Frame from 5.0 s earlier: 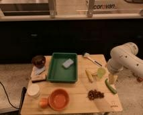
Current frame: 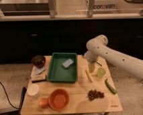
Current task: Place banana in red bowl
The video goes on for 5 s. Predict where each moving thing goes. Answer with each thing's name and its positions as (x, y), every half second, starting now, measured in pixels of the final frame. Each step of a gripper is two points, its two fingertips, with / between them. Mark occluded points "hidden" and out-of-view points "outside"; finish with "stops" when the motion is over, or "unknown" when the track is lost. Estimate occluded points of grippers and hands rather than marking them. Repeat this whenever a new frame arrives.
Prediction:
robot's right gripper: (91, 71)/(86, 58) (90, 70)/(86, 57) (89, 69)/(85, 56) (88, 69)/(85, 55) (87, 68)/(84, 55) (85, 68)/(82, 55) (84, 67)/(81, 54) (83, 67)/(80, 54) (82, 67)/(80, 54) (84, 70)/(84, 58) (86, 73)/(87, 61)

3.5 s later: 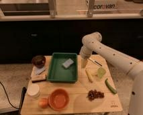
yellow banana: (89, 75) (89, 75) (89, 75) (89, 75) (89, 75) (89, 75) (89, 75) (89, 76) (89, 77) (90, 79) (90, 75)
robot's right gripper: (83, 67)/(80, 54) (82, 67)/(80, 54) (84, 70)/(84, 58) (86, 73)/(87, 61) (87, 76)/(89, 64) (88, 78)/(90, 66) (89, 79)/(90, 68) (89, 81)/(91, 69) (89, 80)/(90, 74) (90, 77)/(90, 77) (90, 75)/(90, 75)

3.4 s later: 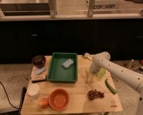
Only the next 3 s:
yellow banana: (89, 76) (89, 77) (90, 79) (90, 76) (91, 72) (91, 69) (92, 65)
robot's right gripper: (89, 81)/(91, 69) (89, 80)/(90, 73) (90, 78)/(90, 77) (90, 76)/(90, 75) (91, 72)/(91, 71) (92, 66)/(92, 66) (91, 65)/(91, 61)

